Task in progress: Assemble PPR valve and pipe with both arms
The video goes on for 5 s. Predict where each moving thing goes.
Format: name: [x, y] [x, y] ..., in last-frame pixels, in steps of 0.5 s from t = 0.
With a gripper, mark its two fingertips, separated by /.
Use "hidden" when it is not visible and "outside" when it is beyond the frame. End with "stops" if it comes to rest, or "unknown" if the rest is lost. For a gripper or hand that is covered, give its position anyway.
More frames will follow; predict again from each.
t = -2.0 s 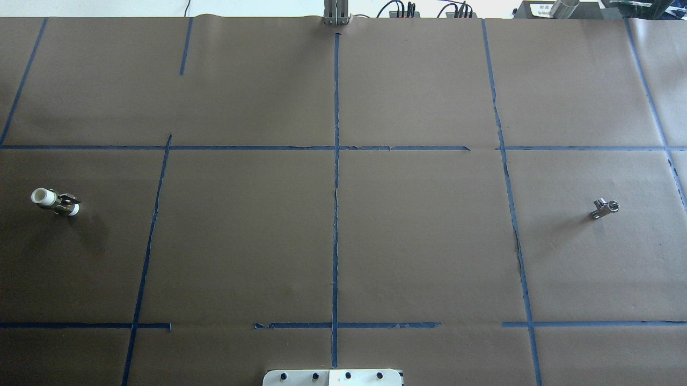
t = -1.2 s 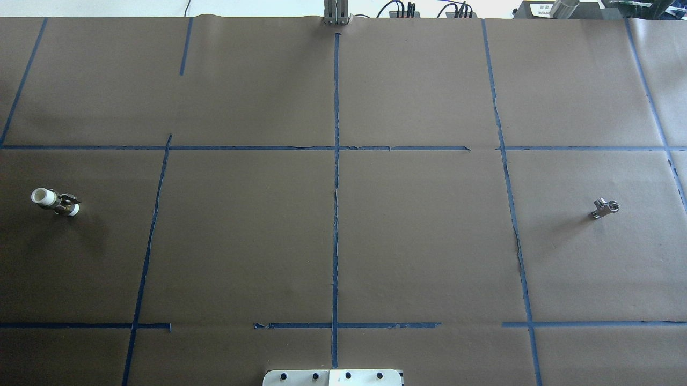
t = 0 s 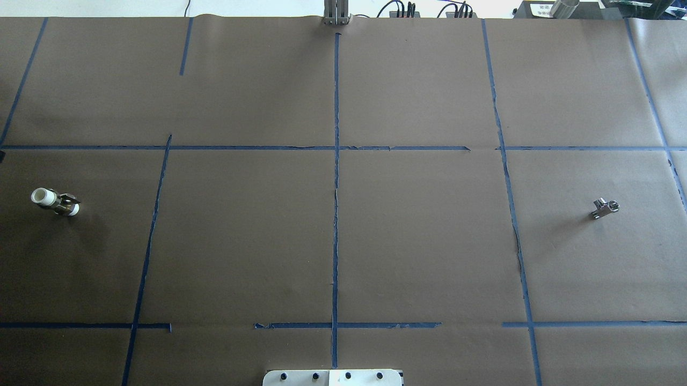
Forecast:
white PPR valve: [57, 202] [57, 202] [57, 202] [57, 202] [61, 198] [103, 186] [184, 187] [277, 197] [338, 204] stops
robot's left gripper: outside/[2, 156] [11, 177]/[50, 182] [22, 188]/[61, 194] [35, 192]/[56, 195] [43, 189]/[57, 191] [75, 174]/[91, 174] [174, 185]/[190, 179] [279, 201]/[295, 194] [332, 201]/[346, 193] [328, 202]/[342, 194] [327, 202]/[341, 195]

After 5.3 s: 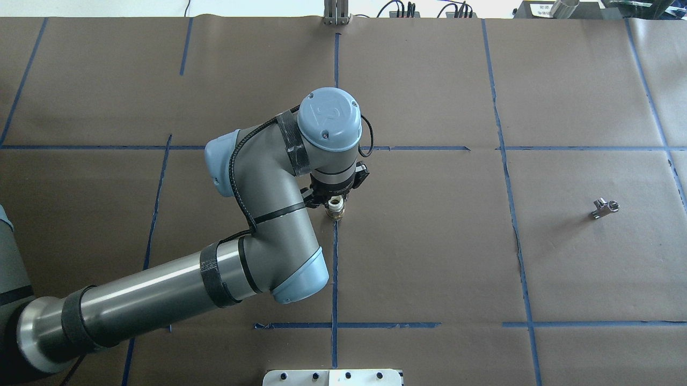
metal tee pipe fitting: [604, 208] [604, 208] [604, 208] [604, 208] [604, 208] [604, 208] [604, 208] [604, 208] [604, 208] [603, 209] [588, 197]
robot's left gripper: [324, 203]/[342, 195] [313, 204]/[351, 190] [243, 194]/[288, 190] [104, 164]/[145, 178] outside outside outside stops
robot's right gripper: outside outside outside outside outside outside [637, 191]/[675, 189] [598, 206]/[634, 201] [590, 209]/[622, 204] [597, 211]/[612, 208] [581, 199]/[592, 197]

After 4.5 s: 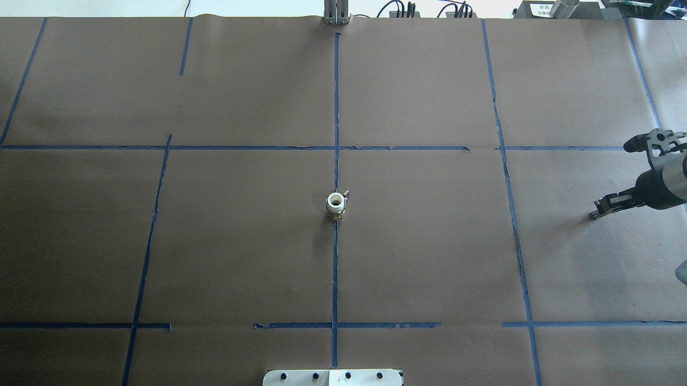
metal tee pipe fitting: [603, 209] [588, 197] [538, 167] [455, 160] [385, 160] [353, 175] [340, 183] [336, 189] [336, 194] stops
robot's right gripper: [597, 211]/[612, 208] [581, 199]/[592, 197] [528, 166]/[540, 167] [442, 147]/[455, 149] [370, 162]/[384, 162] [326, 179]/[340, 176] [326, 183]/[340, 179] [327, 191]/[340, 186] [329, 198]/[343, 194] [329, 201]/[343, 196] [327, 206]/[341, 201]

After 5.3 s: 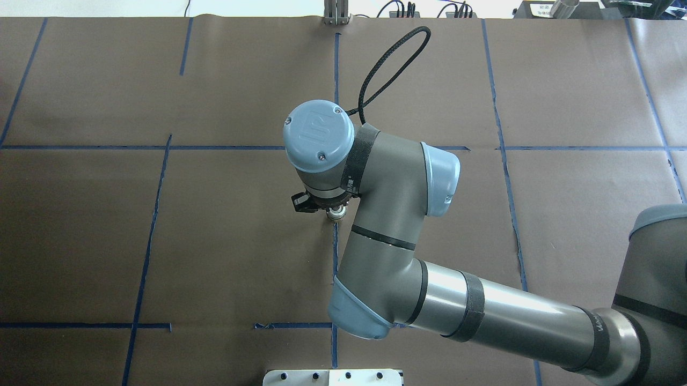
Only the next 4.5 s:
robot's right gripper: [328, 207]/[342, 202] [328, 208]/[344, 201] [315, 208]/[353, 192] [339, 155]/[383, 144] [434, 100]/[475, 89] [555, 84]/[592, 73] outside outside outside outside

